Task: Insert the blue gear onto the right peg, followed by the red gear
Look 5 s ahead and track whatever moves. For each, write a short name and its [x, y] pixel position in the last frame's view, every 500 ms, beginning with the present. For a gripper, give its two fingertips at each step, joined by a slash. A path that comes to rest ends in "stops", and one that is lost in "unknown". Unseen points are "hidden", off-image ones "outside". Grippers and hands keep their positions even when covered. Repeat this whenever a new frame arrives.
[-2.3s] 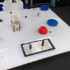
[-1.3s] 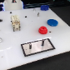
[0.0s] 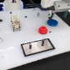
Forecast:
blue gear: [53, 23] [53, 23] [54, 23] [56, 20] [56, 20] [54, 21] [53, 23] [50, 29] [45, 38] [45, 37] [44, 39]
robot gripper: [51, 19]/[65, 17] [46, 25]/[60, 23] [49, 24]/[59, 22] [50, 22]/[61, 20] [50, 22]/[61, 20] [48, 24]/[61, 21] [46, 25]/[60, 23] [42, 32]/[57, 29] [38, 41]/[53, 38] [38, 40]/[52, 37] [37, 42]/[52, 39]

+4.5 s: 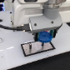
blue gear: [45, 37] [44, 39] [44, 39] [44, 39] [44, 40] [44, 40] [44, 40] [44, 41] [43, 44] stops
robot gripper: [38, 40]/[52, 37] [37, 42]/[52, 39] [37, 42]/[51, 39] [37, 42]/[52, 39] [37, 43]/[51, 40] [37, 43]/[51, 40] [37, 43]/[51, 40] [37, 44]/[51, 41] [37, 47]/[51, 45] [36, 45]/[52, 41] [35, 38]/[55, 34]

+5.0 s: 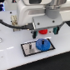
red gear: [43, 30] [43, 30] [43, 30] [43, 30] [42, 31] [44, 30] [45, 30] [45, 34] [45, 37] [45, 39] [45, 39]
robot gripper: [35, 38]/[55, 34] [34, 32]/[52, 29] [33, 32]/[50, 29] [33, 33]/[49, 30] [37, 32]/[47, 30] [39, 32]/[48, 30] [40, 33]/[50, 31] [40, 36]/[50, 34] [39, 39]/[50, 37] [39, 42]/[50, 40] [39, 41]/[50, 39]

